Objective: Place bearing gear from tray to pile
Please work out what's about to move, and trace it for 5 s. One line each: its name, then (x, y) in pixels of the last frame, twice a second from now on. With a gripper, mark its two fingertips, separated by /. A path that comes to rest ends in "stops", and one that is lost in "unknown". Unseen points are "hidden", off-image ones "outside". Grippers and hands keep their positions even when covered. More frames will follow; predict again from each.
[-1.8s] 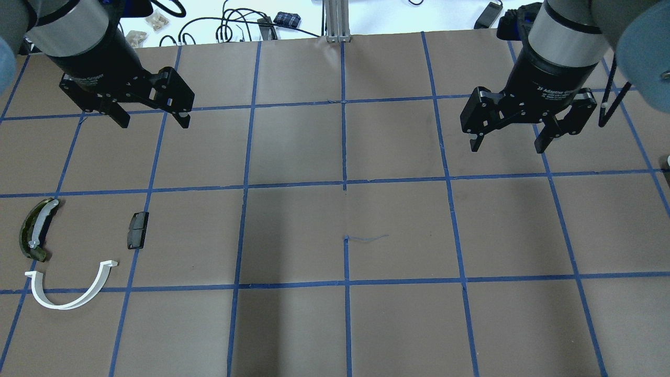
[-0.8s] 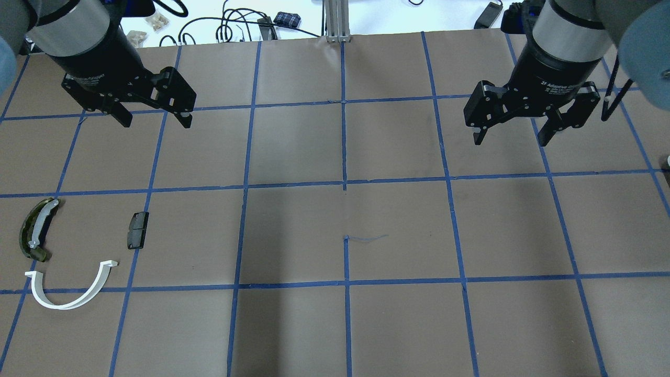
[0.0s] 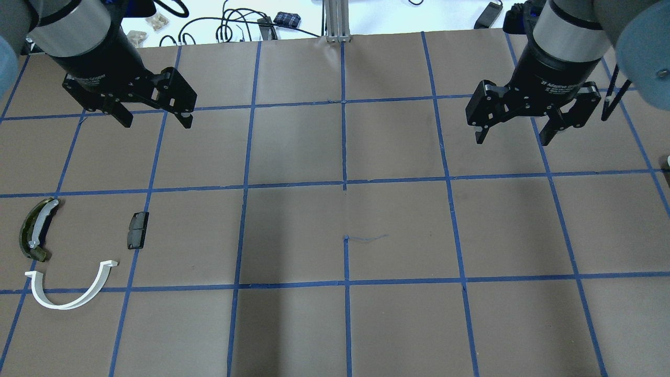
robot's right gripper: (481, 140)/(541, 141) (533, 124)/(591, 124) (627, 127)/outside outside outside outside outside outside outside outside outside

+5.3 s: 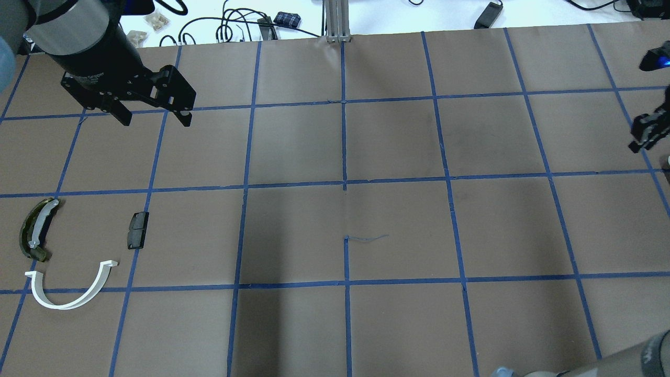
small black bearing gear: (640, 147) (488, 146) (405, 160) (368, 183) (334, 204) stops
robot's left gripper: (133, 121)/(188, 122) (133, 122)/(188, 122) (133, 122)/(188, 123) (133, 123)/(188, 123) (133, 123)/(188, 123) (134, 124)/(189, 125) (134, 124)/(189, 125) (145, 130)/(199, 129) (228, 136)/(277, 132) (298, 153)/(339, 148) (323, 180)/(360, 175)
robot's right gripper: (642, 149)/(652, 146) (477, 141)/(488, 140) (375, 170)/(386, 170) (334, 197)/(344, 196) (333, 210)/(343, 209) (334, 199)/(362, 196) (409, 153)/(451, 151) (563, 136)/(609, 128) outside outside outside

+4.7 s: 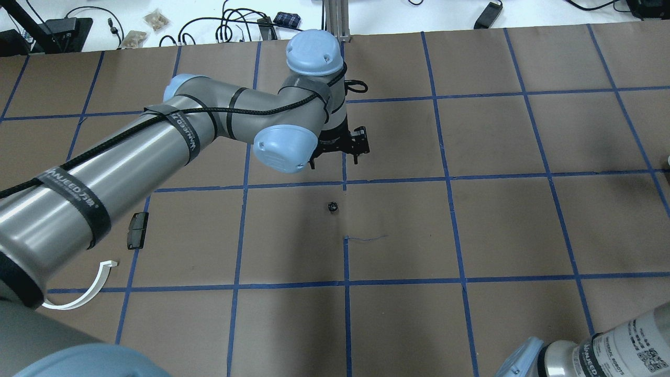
small black bearing gear: (333, 206) (333, 206) (333, 206) (333, 206) (333, 206) (333, 206) (333, 206) (331, 206) (278, 190) (214, 185) (143, 198)
small black bearing gear: hidden hidden hidden hidden hidden hidden hidden (572, 123) (501, 126) (422, 138) (350, 167)
robot's left gripper: (314, 165)/(353, 160) (322, 187)/(360, 182) (304, 200)/(340, 196) (311, 204)/(342, 199) (316, 212)/(347, 207) (322, 213)/(343, 209) (322, 209)/(343, 205) (328, 208)/(339, 206) (304, 196)/(314, 195) (210, 178)/(220, 177) (138, 196)/(147, 196)
robot's right gripper: outside outside outside outside outside outside (657, 136)/(667, 134) (570, 124)/(582, 123) (513, 124)/(525, 124) (417, 139)/(428, 140) (341, 174)/(351, 175)

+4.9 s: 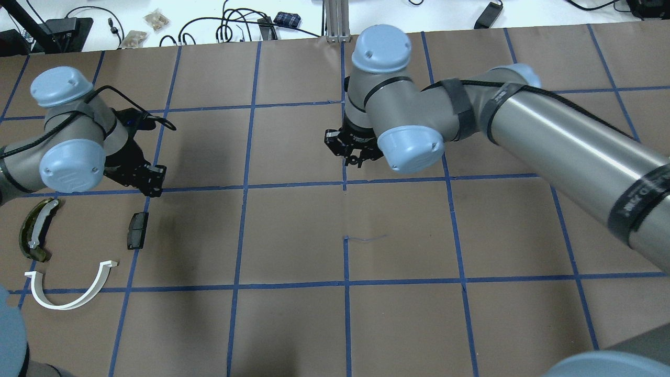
small black bearing gear: (153, 194) (113, 210) (88, 223) (88, 226) (88, 226) (88, 226) hidden hidden hidden hidden hidden
small black bearing gear: (353, 160) (343, 187) (335, 205) (335, 206) (335, 206) (335, 206) (335, 206) (335, 206) (335, 206) (333, 206) (310, 201)
robot's left gripper: (153, 191)/(162, 192) (108, 205)/(116, 206) (82, 222)/(90, 223) (74, 212)/(95, 214) (148, 176)/(178, 177) (260, 170)/(290, 166) (321, 192)/(350, 184) (320, 202)/(348, 196) (320, 205)/(344, 200) (328, 204)/(337, 202) (321, 198)/(330, 196)
robot's right gripper: (353, 163)/(364, 165) (334, 204)/(344, 204) (332, 209)/(347, 210) (333, 186)/(372, 191) (406, 161)/(453, 163) (466, 158)/(522, 158) (469, 159)/(525, 159) (476, 158)/(532, 160) stops

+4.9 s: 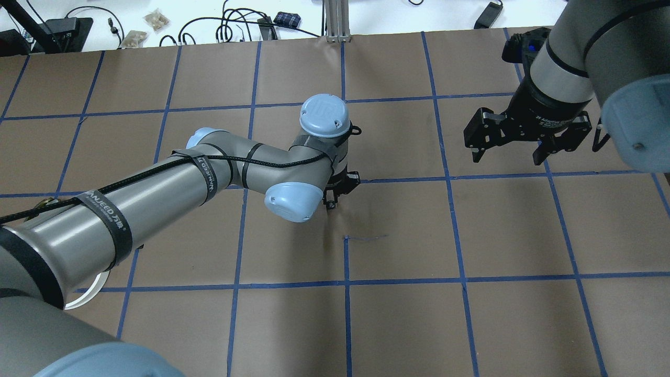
small black bearing gear: (331, 204) (245, 190) (163, 177) (134, 195) (105, 213) (94, 222) (96, 224) stops
robot's left gripper: (325, 201)/(334, 199) (278, 182)/(287, 182) (159, 172)/(167, 173) (85, 197)/(92, 198) (86, 212)/(93, 214) (93, 218)/(100, 220) (88, 218)/(102, 221) (86, 188)/(105, 192) (130, 130)/(157, 130) (173, 118)/(221, 118) (173, 124)/(225, 123)

